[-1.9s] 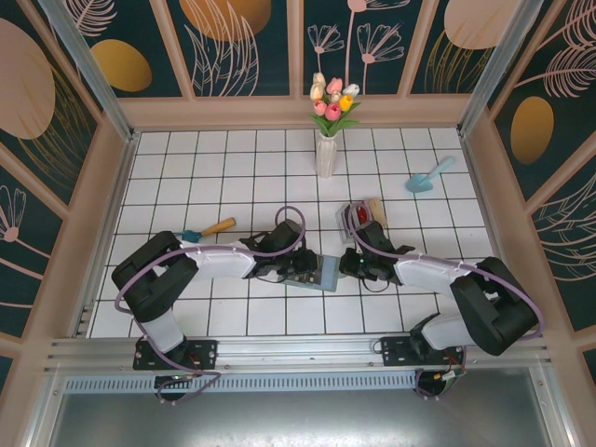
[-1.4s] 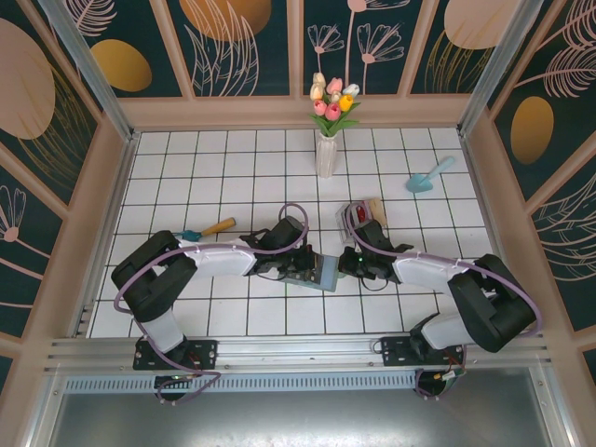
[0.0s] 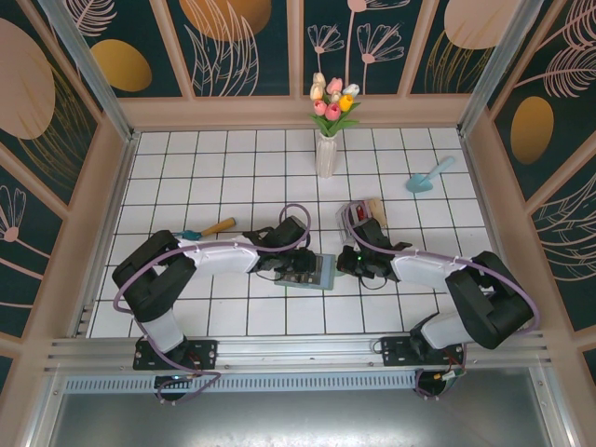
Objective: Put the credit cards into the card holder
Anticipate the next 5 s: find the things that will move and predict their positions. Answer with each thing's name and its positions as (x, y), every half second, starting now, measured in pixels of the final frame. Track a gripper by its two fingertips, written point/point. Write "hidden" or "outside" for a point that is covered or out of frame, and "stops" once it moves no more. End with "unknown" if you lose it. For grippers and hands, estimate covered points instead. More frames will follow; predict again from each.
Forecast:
robot's left gripper: (302, 266)/(312, 265) (312, 270)/(322, 271) (311, 268)/(323, 269) (291, 248)/(308, 247) (265, 249)/(283, 244) (262, 257)/(281, 250) (271, 260)/(287, 255) (275, 263)/(289, 258) (278, 264)/(290, 259) stops
robot's right gripper: (340, 265)/(341, 265) (340, 265)/(341, 265) (339, 264)/(344, 265) (343, 243)/(353, 246) (335, 240)/(346, 243) (317, 256)/(328, 257) (319, 262)/(331, 264) (322, 269)/(334, 271) (323, 267)/(336, 269) (323, 268)/(335, 270) (320, 261)/(327, 262)

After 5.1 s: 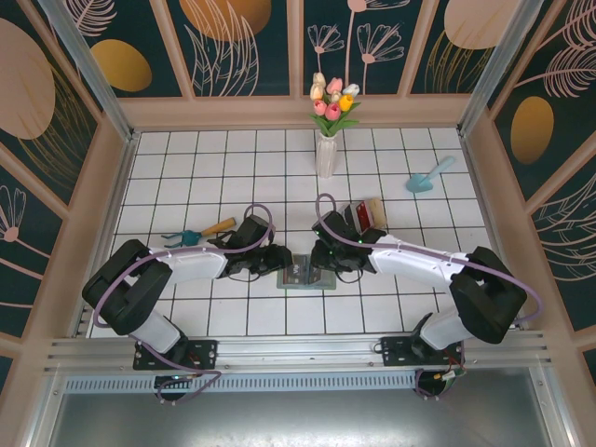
black patterned credit card: (315, 268) (303, 268) hidden hidden hidden hidden hidden hidden hidden hidden hidden
robot's left gripper: (281, 265)/(291, 261) (281, 264)/(290, 261) (264, 255)/(276, 250) (259, 252)/(272, 246) (292, 234)/(306, 229) (313, 222)/(327, 217) (304, 222)/(318, 217) stops
robot's right gripper: (317, 259)/(324, 260) (303, 261)/(312, 262) (290, 263)/(302, 264) (332, 259)/(344, 261) (369, 204)/(383, 208) (351, 212)/(363, 211) (348, 219)/(360, 216) (353, 214)/(361, 211) (351, 217)/(362, 213) (356, 214)/(362, 212) (360, 212)/(368, 209)

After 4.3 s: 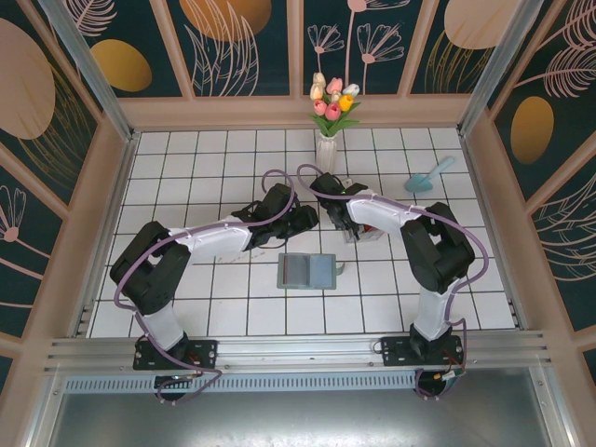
clear box of cards: (363, 220) (366, 219) (369, 219) (372, 218) (373, 218) (373, 218) (377, 218) (381, 218) (383, 217) (378, 218) (359, 223)
robot's right gripper: (353, 216)/(362, 213) (357, 213)/(363, 211) (362, 213)/(372, 210) (362, 214)/(373, 210) (370, 210)/(375, 208) (363, 213)/(374, 210) (368, 212)/(375, 210) (375, 211)/(379, 210) (373, 214)/(383, 212) (367, 212)/(372, 212) (343, 218)/(346, 218)

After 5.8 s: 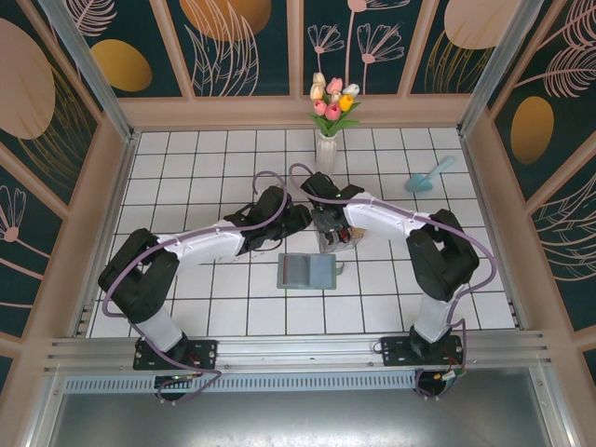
clear box of cards: (340, 230) (342, 230) (346, 229) (350, 228) (352, 228) (352, 228) (354, 228) (356, 227) (359, 225) stops
black credit card: (328, 230) hidden hidden hidden hidden hidden hidden hidden hidden (330, 235) (323, 252)
robot's left gripper: (292, 223)/(306, 217) (283, 228)/(298, 220) (283, 228)/(298, 220) (283, 228)/(298, 220) (283, 228)/(298, 220) (283, 228)/(298, 220) (283, 228)/(298, 220) (283, 228)/(298, 220) (283, 228)/(298, 220) (278, 231)/(294, 223) (271, 261)/(287, 255)
robot's right gripper: (327, 222)/(338, 219) (327, 225)/(338, 221) (336, 222)/(343, 219) (345, 220)/(348, 219) (346, 218)/(349, 216) (342, 225)/(352, 221) (348, 220)/(354, 218) (351, 218)/(354, 217) (350, 214)/(351, 214) (343, 209)/(344, 209) (330, 260)/(331, 260)

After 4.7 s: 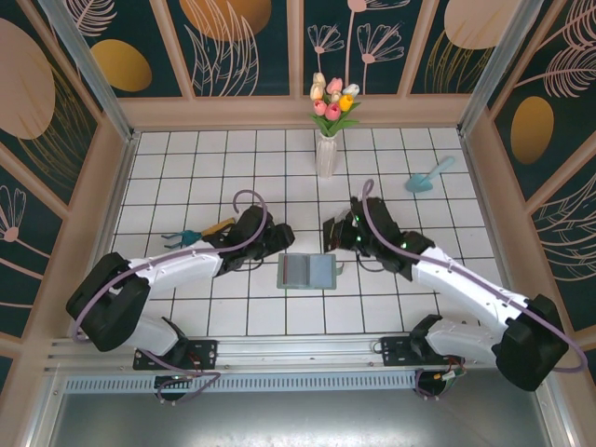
black credit card: (330, 235) (319, 264) (310, 268) (309, 267) (309, 266) (309, 265) (309, 265) (310, 265) (303, 265) (299, 266) (300, 269)
robot's left gripper: (273, 242)/(290, 235) (272, 264)/(288, 258) (273, 268)/(287, 263) (274, 268)/(285, 264) stops
robot's right gripper: (335, 230)/(336, 230) (326, 259)/(326, 259) (318, 264)/(319, 264) (319, 258)/(320, 258) (317, 262)/(317, 262) (315, 261)/(316, 261) (314, 266)/(314, 266) (314, 264)/(314, 264) (308, 265)/(309, 265) (303, 265)/(303, 265) (305, 268)/(305, 268)

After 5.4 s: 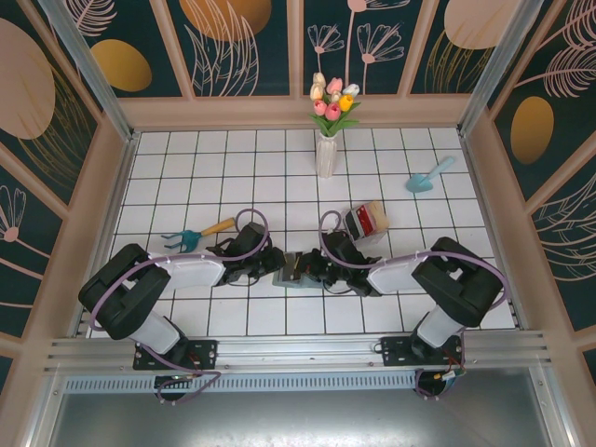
green card holder: (302, 270) (303, 271) (301, 270) (302, 269) (301, 270) (307, 271) (315, 270) (319, 269) stops
robot's left gripper: (276, 264)/(283, 261) (276, 264)/(283, 261) (273, 263)/(282, 259) (260, 267)/(279, 259) (274, 264)/(288, 259) (283, 263)/(292, 259) (312, 262)/(322, 258) (319, 263)/(330, 257) (299, 251)/(313, 247) (299, 257)/(314, 255) (305, 255)/(317, 255)
robot's right gripper: (297, 266)/(298, 266) (304, 269)/(308, 271) (299, 267)/(306, 269) (320, 258)/(340, 262) (326, 267)/(333, 268) (329, 266)/(332, 267) (329, 266)/(331, 267) (337, 265)/(339, 266) (336, 264)/(339, 265) (336, 263)/(339, 264) (331, 260)/(334, 262)

